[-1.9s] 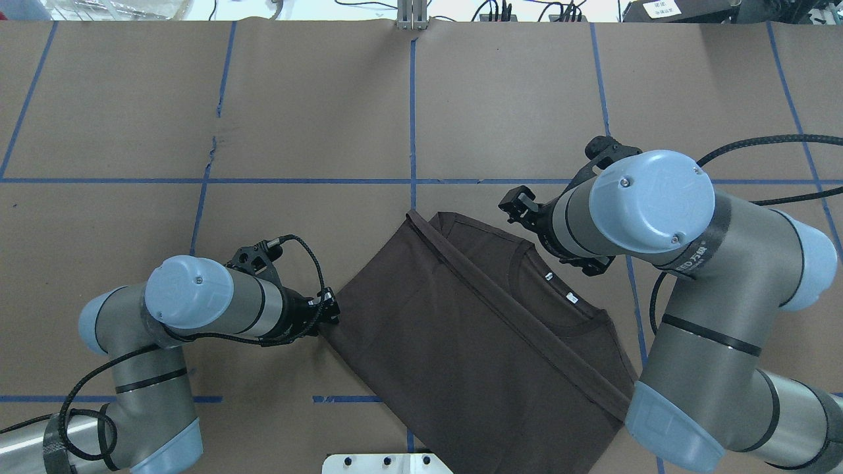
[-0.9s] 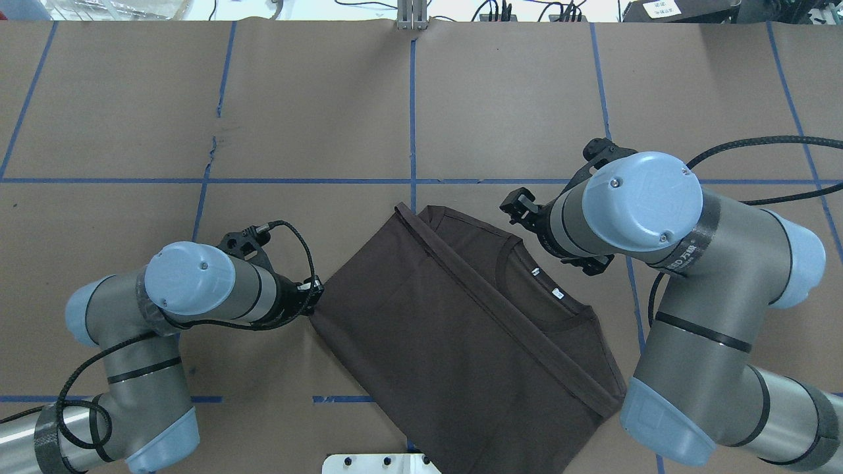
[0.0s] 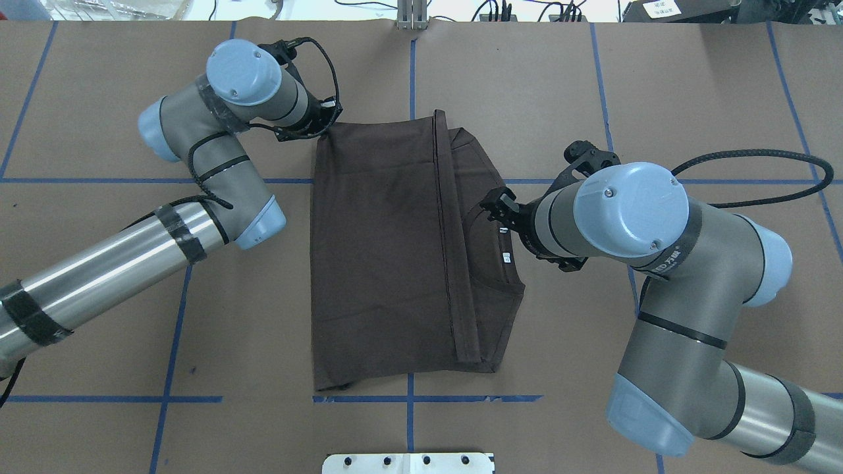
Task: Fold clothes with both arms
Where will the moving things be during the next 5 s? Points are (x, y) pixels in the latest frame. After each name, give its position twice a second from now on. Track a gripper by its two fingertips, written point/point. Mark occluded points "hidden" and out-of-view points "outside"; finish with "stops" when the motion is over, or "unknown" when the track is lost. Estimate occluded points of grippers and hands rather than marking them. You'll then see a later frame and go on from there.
dark brown T-shirt: (407, 250) (400, 234) stops
robot's left gripper: (322, 132)/(323, 132) (340, 111)/(350, 105) (300, 112)/(328, 96) (280, 99)/(307, 83) (278, 99)/(305, 83) (279, 99)/(306, 82) (281, 96)/(309, 79) (285, 91)/(313, 74) stops
robot's right gripper: (494, 217)/(539, 252) (477, 213)/(522, 248) (443, 228)/(489, 257) (437, 294)/(491, 298) (427, 320)/(478, 311) (431, 333)/(480, 322) (450, 342)/(498, 328) (513, 340)/(562, 322) (512, 314)/(562, 298) (455, 284)/(502, 301) (451, 302)/(483, 324)

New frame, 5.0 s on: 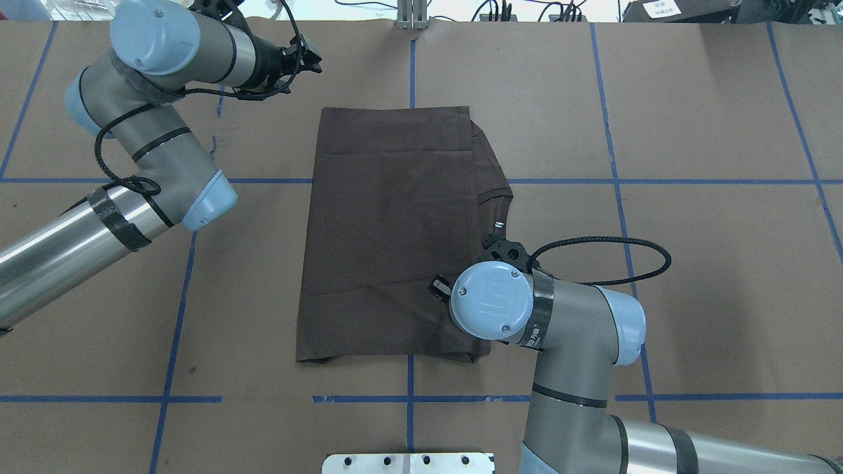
robot's left gripper: (289, 88)/(318, 69) (286, 89)/(315, 70) (286, 89)/(315, 69) (287, 89)/(316, 69) (287, 88)/(316, 68) (287, 88)/(316, 68) (288, 96)/(317, 75) (314, 189)/(343, 165) (312, 307)/(342, 282) (292, 360)/(323, 336) (293, 369)/(324, 346)
robot's right gripper: (451, 302)/(483, 324) (453, 319)/(483, 343) (454, 324)/(483, 346) (459, 326)/(487, 348) (466, 334)/(483, 347) (475, 343)/(476, 344) (472, 341)/(473, 342) (478, 342)/(480, 343) stops

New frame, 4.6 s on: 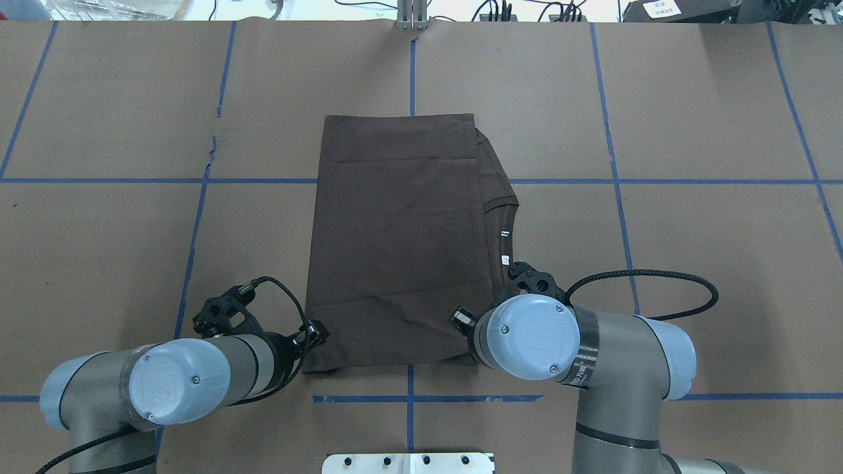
dark brown T-shirt: (406, 242) (406, 242) (406, 242) (407, 244) (414, 254) (420, 263) (425, 259) (428, 231) (429, 224) (430, 217) (431, 215)
robot's left gripper: (291, 362)/(322, 337) (294, 370)/(325, 347) (297, 370)/(322, 352) (310, 362)/(311, 360) (316, 359)/(316, 359) (320, 361)/(321, 360) (323, 308)/(323, 307) (332, 245)/(333, 244) (331, 194)/(332, 194) (323, 135)/(334, 129) (287, 106)/(323, 81)
robot's right gripper: (480, 342)/(481, 343) (480, 342)/(481, 343) (480, 342)/(481, 343) (479, 342)/(480, 343) (481, 343)/(483, 344) (498, 369)/(499, 371) (510, 302)/(511, 304) (500, 242)/(502, 244) (488, 189)/(489, 190) (470, 130)/(473, 132) (503, 57)/(534, 83)

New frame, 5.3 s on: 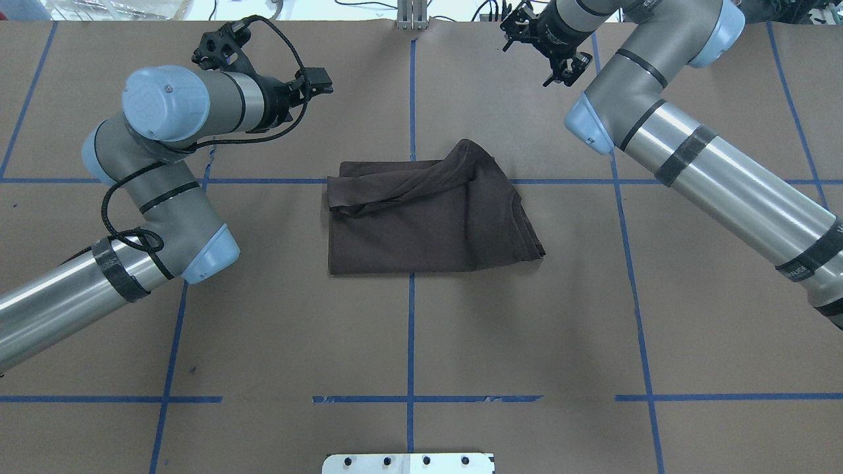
robot's left gripper: (293, 116)/(330, 90) (338, 171)/(353, 166) (354, 231)/(355, 231) (351, 232)/(352, 232) (354, 201)/(354, 201) (354, 125)/(354, 125) (320, 59)/(320, 59) (278, 66)/(278, 66) (137, 63)/(138, 63) outside outside
robot's right gripper: (508, 51)/(545, 83) (502, 57)/(539, 89) (500, 62)/(538, 93) (499, 65)/(537, 96) (506, 71)/(544, 102) (516, 81)/(553, 111) (513, 86)/(550, 115) (548, 71)/(587, 101) (663, 71)/(710, 84) (787, 112)/(836, 112) outside

